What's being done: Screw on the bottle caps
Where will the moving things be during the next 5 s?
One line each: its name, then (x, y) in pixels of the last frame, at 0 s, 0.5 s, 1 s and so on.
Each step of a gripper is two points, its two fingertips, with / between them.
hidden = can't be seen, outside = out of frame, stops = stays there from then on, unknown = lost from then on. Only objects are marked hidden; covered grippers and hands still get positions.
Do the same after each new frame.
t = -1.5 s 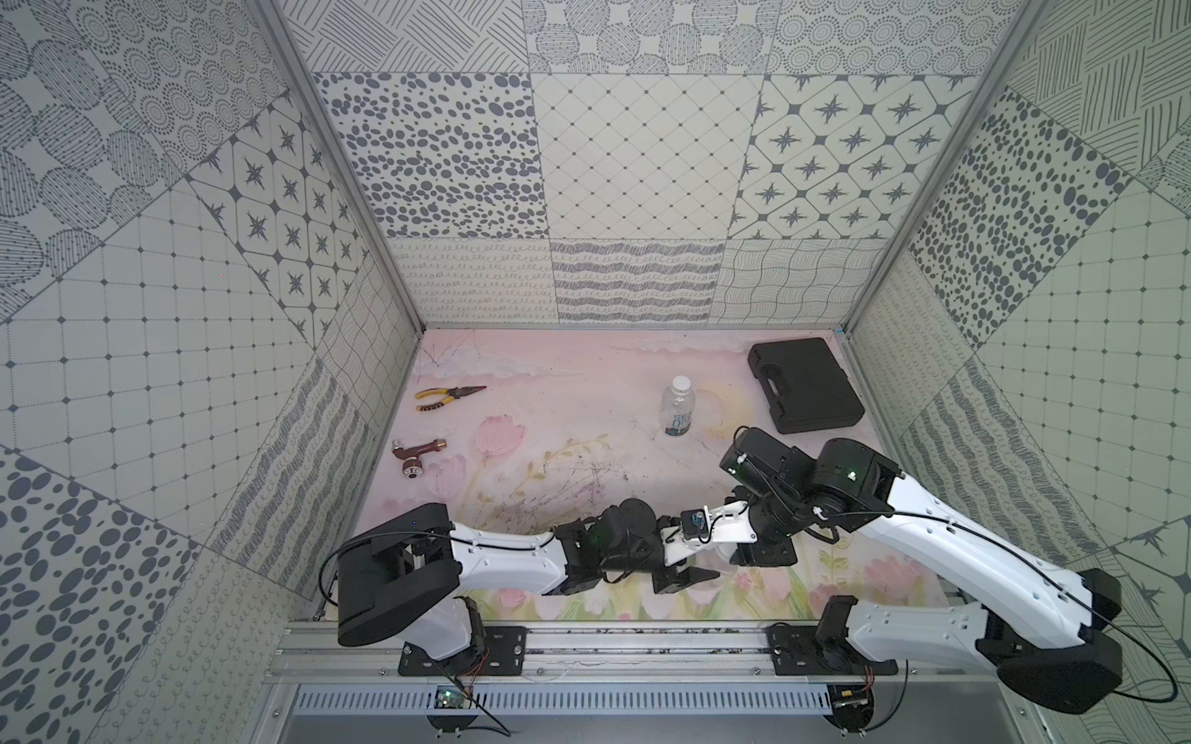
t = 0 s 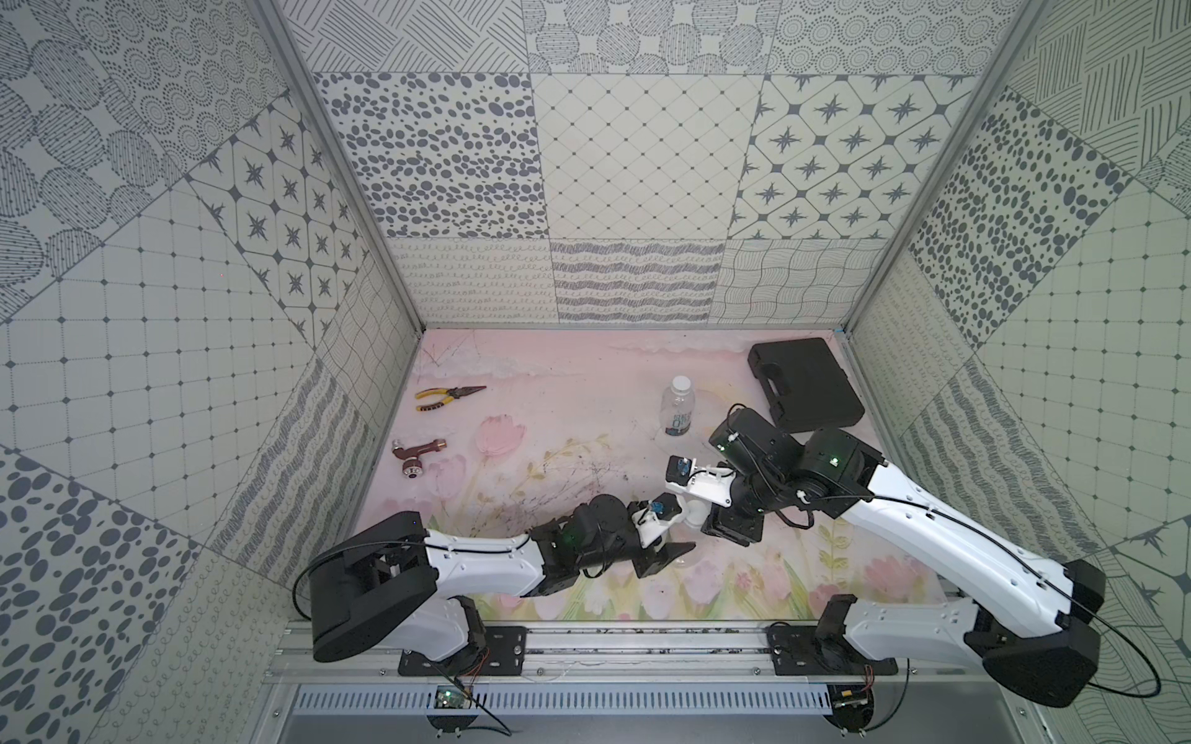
clear plastic bottle: (681, 534) (687, 544) (692, 554) (698, 564) (683, 540) (671, 522) stops
robot's left gripper: (681, 518)/(693, 545) (702, 539)/(708, 569) (704, 546)/(709, 577) (703, 546)/(709, 576) (689, 530)/(698, 559) (669, 501)/(684, 526) (670, 503)/(684, 528) (677, 514)/(692, 552) (674, 517)/(687, 550) stops
robot's right gripper: (704, 533)/(710, 497) (718, 555)/(715, 519) (721, 560)/(718, 525) (717, 557)/(715, 532) (702, 540)/(705, 516) (680, 508)/(692, 488) (683, 505)/(695, 486) stops

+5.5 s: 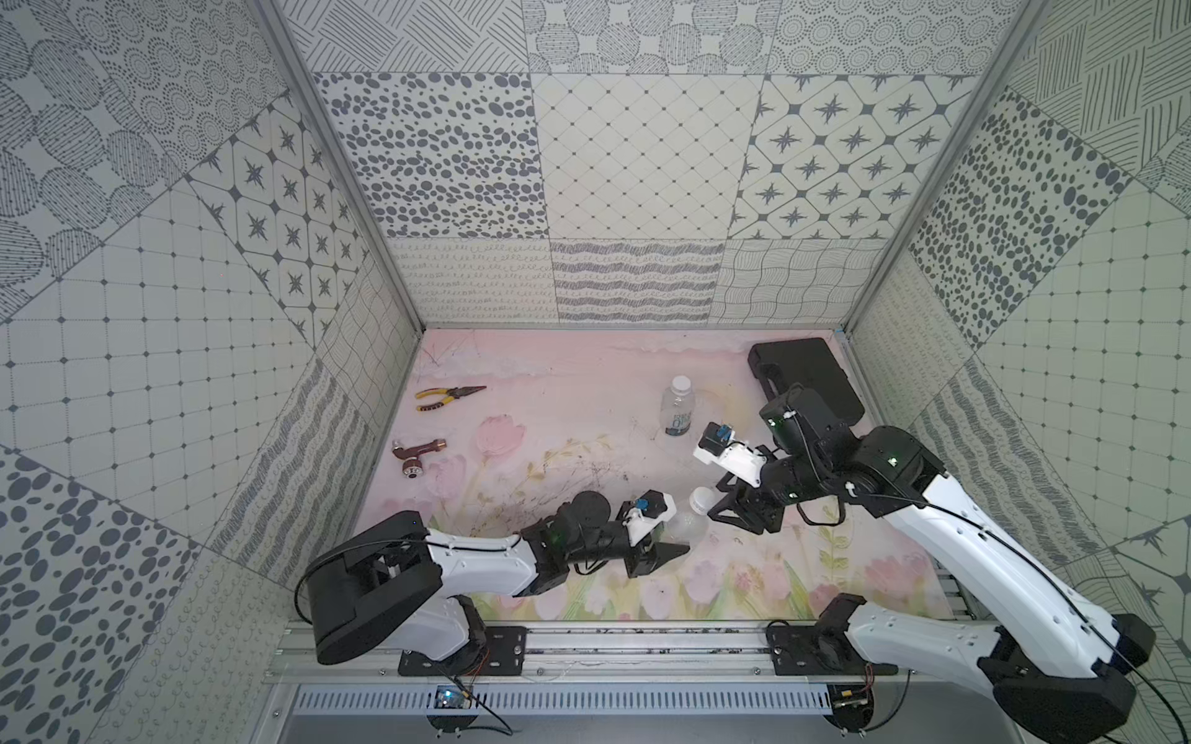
clear plastic bottle: (679, 526) (696, 549) (700, 552) (694, 554) (689, 554) (688, 554) (673, 536) (663, 530) (661, 532) (665, 524) (670, 514)
robot's left gripper: (678, 522)/(687, 548) (694, 541)/(700, 569) (695, 549)/(699, 578) (691, 548)/(696, 577) (686, 546)/(691, 575) (686, 544)/(691, 573) (676, 528)/(686, 555) (663, 514)/(676, 541) (664, 522)/(676, 547) (671, 518)/(682, 543) (670, 509)/(683, 533)
robot's right gripper: (710, 516)/(719, 490) (724, 544)/(724, 514) (726, 547)/(728, 516) (718, 546)/(720, 523) (711, 545)/(713, 521) (710, 545)/(713, 522) (693, 524)/(705, 508) (678, 506)/(693, 495) (678, 512)/(692, 499) (691, 501)/(705, 482) (681, 489)/(696, 472)

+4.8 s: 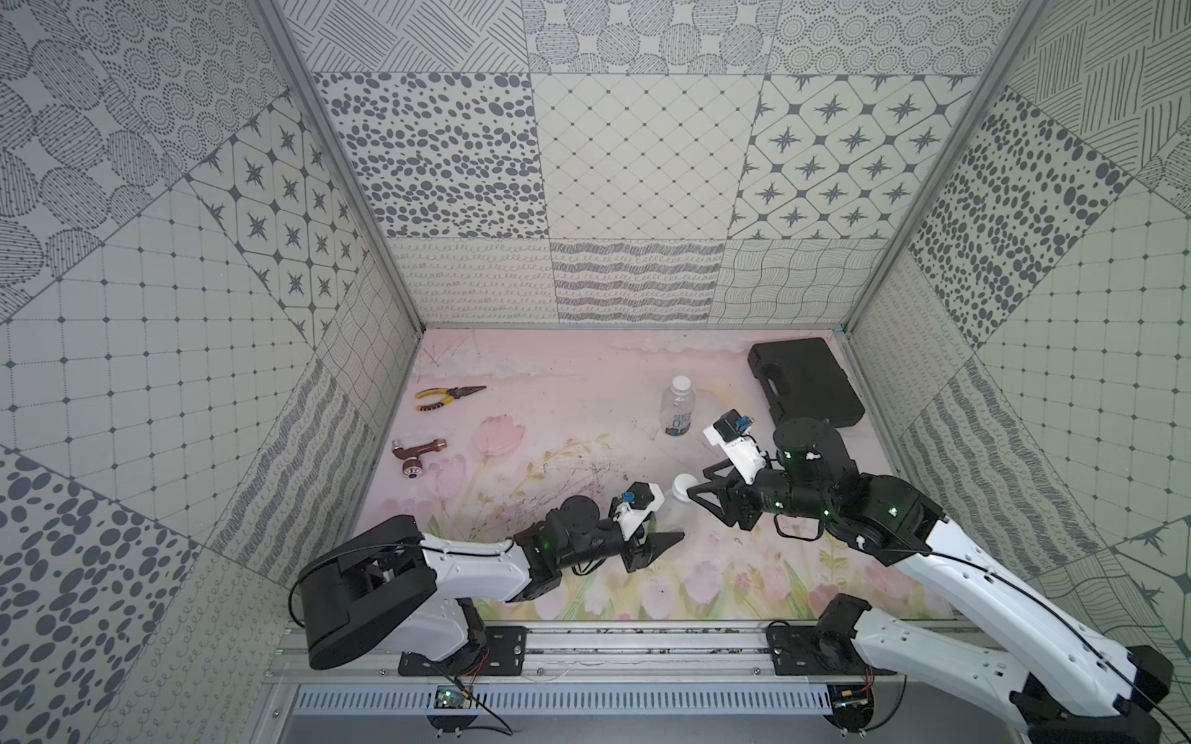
robot's right gripper: (688, 493)/(704, 475) (675, 483)/(688, 468) (671, 480)/(683, 467) (661, 473)/(681, 464) (659, 477)/(679, 465) (684, 493)/(700, 468) (683, 507)/(693, 485) (681, 495)/(692, 480) (678, 484)/(692, 472) stops

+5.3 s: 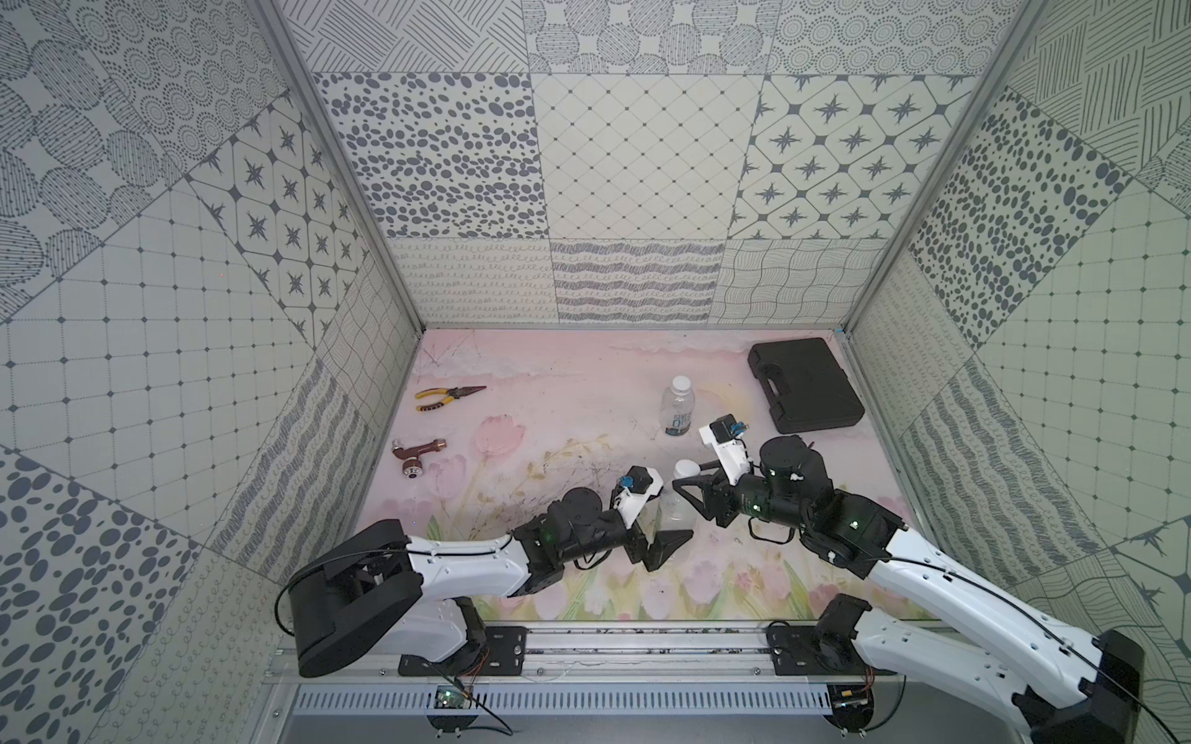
clear plastic bottle: (676, 504) (660, 458) (651, 440) (643, 430) stops
robot's left gripper: (665, 492)/(691, 534) (612, 457)/(650, 488) (554, 453)/(602, 466) (540, 455)/(590, 465) (536, 455)/(586, 464) (533, 454)/(583, 463) (528, 436)/(580, 444) (507, 414)/(562, 418) (491, 427)/(540, 429) (484, 450)/(529, 452) (488, 444)/(531, 446)
robot's right gripper: (674, 484)/(688, 473) (655, 434)/(672, 423) (632, 407)/(649, 397) (630, 404)/(646, 394) (629, 405)/(651, 391) (630, 399)/(659, 380) (644, 384)/(683, 358) (725, 378)/(777, 360) (751, 438)/(803, 431) stops

